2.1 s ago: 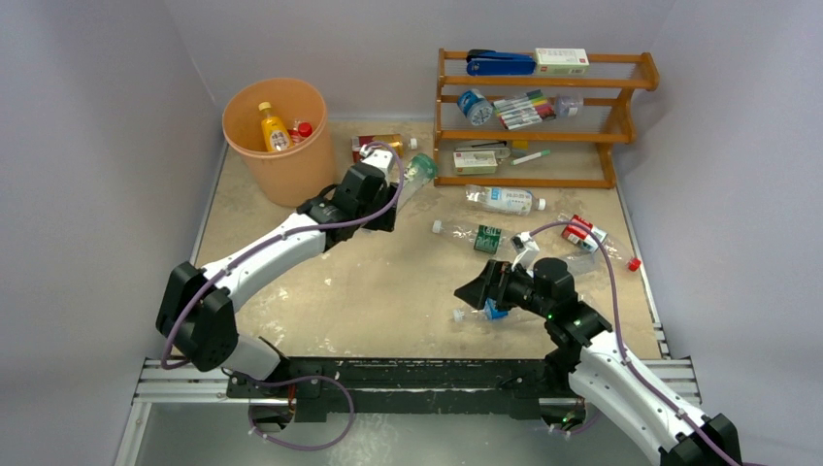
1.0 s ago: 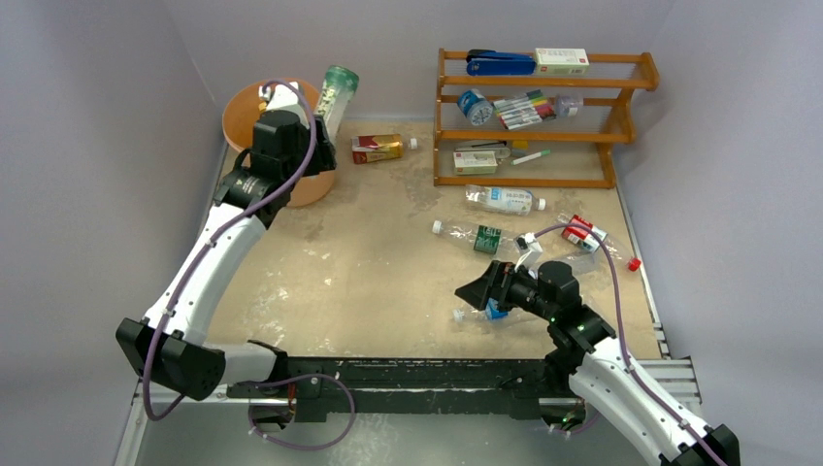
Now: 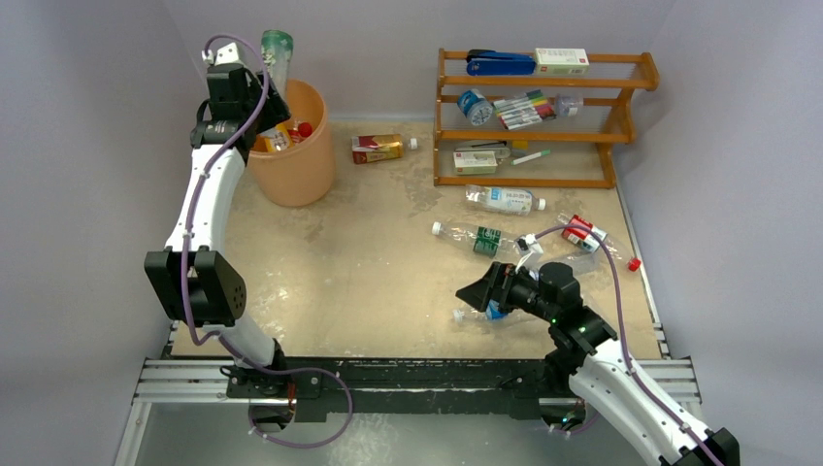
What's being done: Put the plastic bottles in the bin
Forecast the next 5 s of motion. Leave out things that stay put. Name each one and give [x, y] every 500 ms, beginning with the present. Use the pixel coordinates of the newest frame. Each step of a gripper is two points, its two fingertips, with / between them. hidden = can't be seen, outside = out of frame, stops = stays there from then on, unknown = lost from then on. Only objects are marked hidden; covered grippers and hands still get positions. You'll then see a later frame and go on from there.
green tea bottle: [276, 72] [283, 113] stops
clear bottle with blue label: [496, 309] [496, 309] [496, 309] [496, 309] [496, 309] [496, 309] [495, 308] [492, 306] [490, 304] [480, 297] [464, 286]
robot's left gripper: [262, 117]/[285, 107] [256, 121]/[286, 107] [251, 117]/[283, 100] [326, 174]/[359, 166] [336, 202]/[368, 196] [339, 208]/[370, 203] [343, 213]/[374, 209] [347, 218]/[379, 215] [361, 226]/[392, 227] [380, 242]/[408, 245] [387, 256]/[415, 261]
robot's right gripper: [457, 292]/[479, 291] [457, 295]/[479, 294] [458, 289]/[484, 292] [475, 266]/[502, 277] [493, 280]/[521, 308] [500, 289]/[525, 322] [494, 286]/[517, 317] [493, 293]/[509, 313] [491, 293]/[506, 310] [480, 275]/[496, 291] [458, 270]/[476, 281]

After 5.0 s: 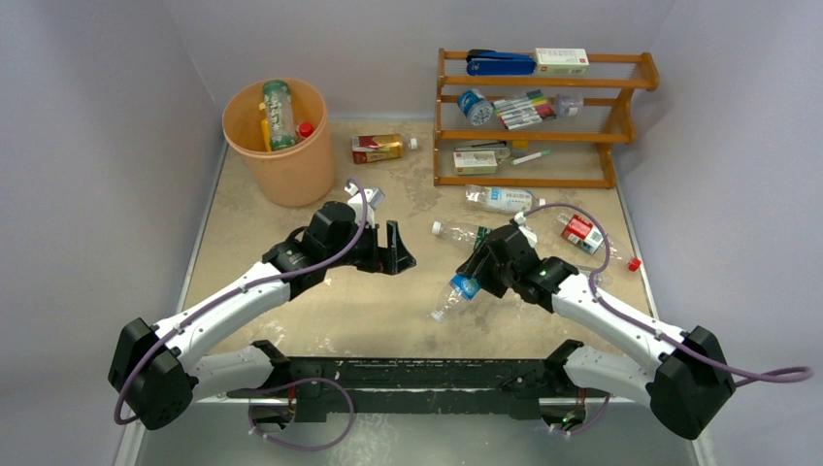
clear bottle with blue label: [464, 286] [455, 276] [444, 265] [433, 259] [423, 256] [419, 255] [408, 250] [369, 159] [312, 100] [288, 82] [288, 93]
robot's left gripper: [387, 256]/[414, 261] [394, 264]/[421, 270] [401, 271]/[427, 279] [409, 269]/[434, 278] [410, 266]/[435, 275] [413, 265]/[429, 271] [400, 255]/[418, 260] [369, 180]/[389, 181] [312, 118]/[331, 113] [287, 99]/[305, 92] [281, 102]/[300, 95]
robot's right gripper: [459, 270]/[477, 281] [448, 258]/[466, 265] [436, 251]/[454, 255] [420, 250]/[438, 253] [405, 247]/[422, 249] [403, 243]/[425, 247] [418, 239]/[450, 245] [436, 249]/[467, 256] [438, 256]/[469, 264] [439, 259]/[470, 268] [435, 261]/[466, 270]

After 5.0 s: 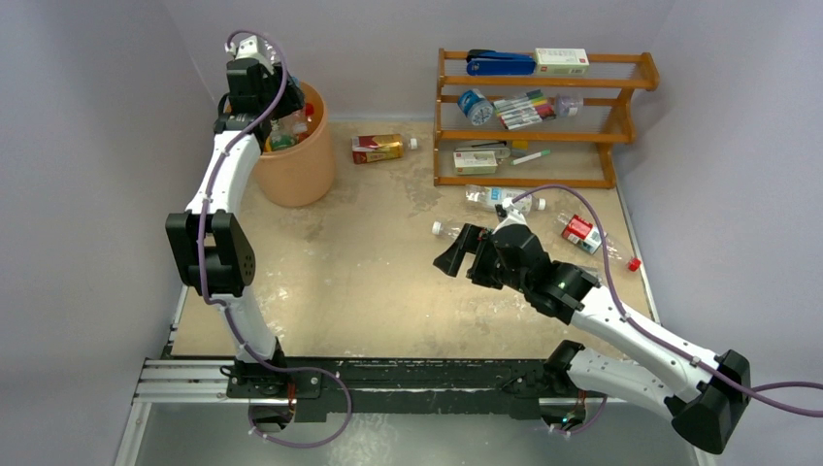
clear bottle with blue label: [288, 93] [286, 98] [299, 122] hidden [306, 121] stops
robot's left gripper: [283, 101]/[301, 94] [271, 107]/[297, 99] [267, 113]/[299, 101] [288, 111]/[325, 101] [344, 153]/[381, 152] [380, 190]/[416, 198] [383, 213]/[419, 224] [383, 221]/[418, 233] [389, 229]/[424, 242] [407, 240]/[440, 257] [421, 246]/[454, 265]
robot's right gripper: [436, 261]/[467, 270] [429, 262]/[460, 271] [430, 263]/[460, 271] [444, 265]/[477, 278] [478, 267]/[506, 293] [502, 250]/[525, 282] [494, 227]/[515, 260] [498, 229]/[516, 262] [502, 227]/[520, 258] [498, 222]/[512, 237] [480, 220]/[496, 231]

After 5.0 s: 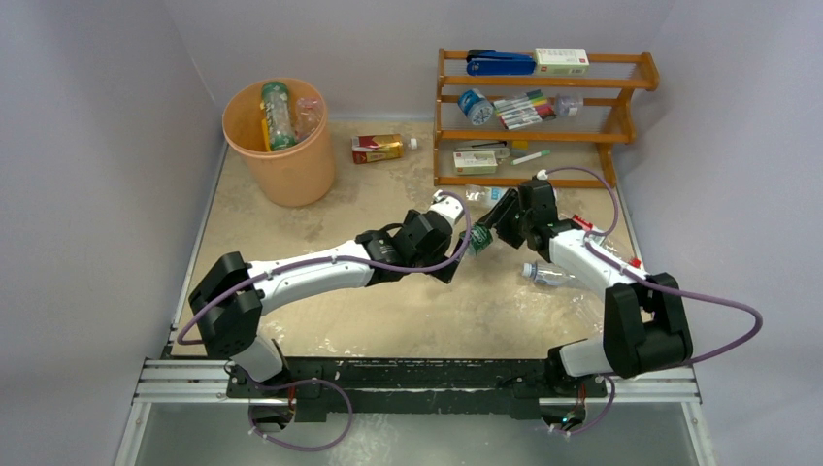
clear bottle with dark green label: [473, 242] [456, 243] [452, 242] [419, 213] [349, 150] [300, 102] [267, 94] [258, 97] [250, 112] [251, 128] [251, 135]
robot's left gripper: [421, 246]/[453, 265] [428, 247]/[459, 266] [434, 249]/[454, 261] [423, 240]/[443, 250] [363, 178]/[387, 182] [293, 106]/[318, 102] [252, 106]/[275, 98] [243, 100]/[266, 91] [226, 110]/[250, 98] [221, 118]/[253, 101] [213, 99]/[246, 76]
robot's right gripper: [482, 221]/[497, 232] [458, 224]/[474, 232] [451, 224]/[468, 233] [454, 219]/[482, 233] [466, 227]/[493, 241] [466, 243]/[493, 257] [468, 251]/[494, 264] [467, 258]/[494, 272] stops

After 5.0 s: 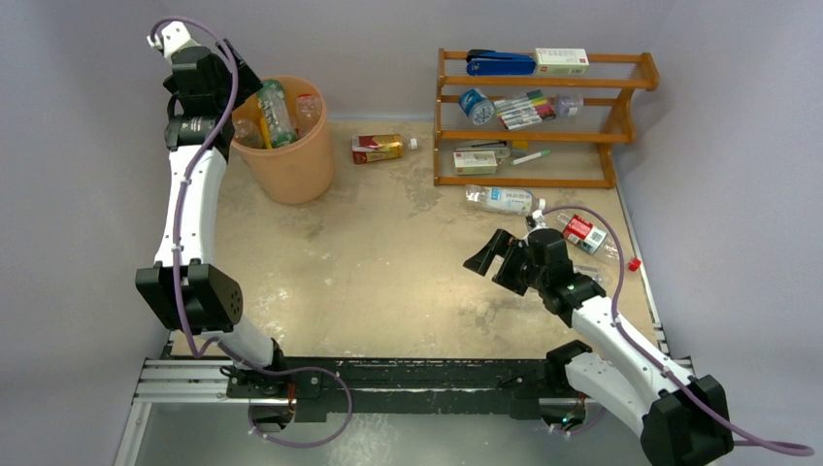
clear unlabelled bottle with white cap: hidden hidden hidden hidden hidden hidden hidden hidden [637, 295] [639, 278] [625, 227]
robot's left gripper: [216, 95]/[250, 73] [312, 120]/[350, 110] [375, 195]/[412, 198] [393, 214]/[430, 221] [394, 217]/[430, 224] [389, 226]/[425, 233] stops
robot's right gripper: [466, 262]/[492, 276] [488, 253]/[516, 274] [534, 257]/[554, 293] [585, 260]/[586, 301] [589, 287]/[583, 325] [602, 292]/[595, 330] [610, 291]/[601, 327] [596, 281]/[591, 315] [593, 278]/[591, 302] [599, 267]/[601, 293] [585, 225]/[598, 249]

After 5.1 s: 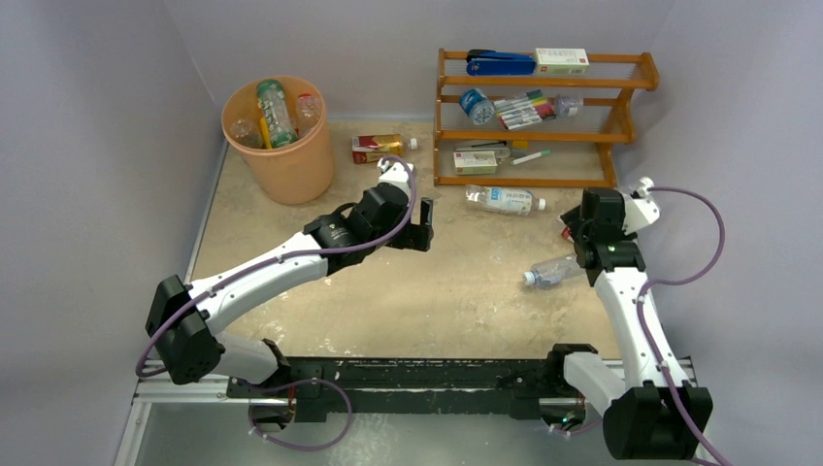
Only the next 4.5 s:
clear unlabelled bottle with white cap: [622, 216] [560, 169] [497, 174] [465, 185] [433, 196] [398, 177] [338, 130] [269, 104] [243, 107] [250, 119]
robot's left gripper: [395, 226]/[432, 233] [398, 210]/[435, 209] [403, 198]/[433, 189] [414, 199]/[440, 188] [412, 200]/[435, 189] [403, 194]/[419, 185] [323, 119]/[337, 105] [243, 97]/[255, 79] [221, 100]/[234, 83] [232, 110]/[250, 93]
robot's right gripper: [575, 215]/[592, 237] [529, 202]/[551, 213] [476, 217]/[496, 214] [439, 236]/[457, 227] [422, 247]/[440, 236] [417, 248]/[445, 233] [429, 250]/[455, 234] [429, 260]/[455, 247] [424, 268]/[449, 255] [419, 270]/[444, 257]

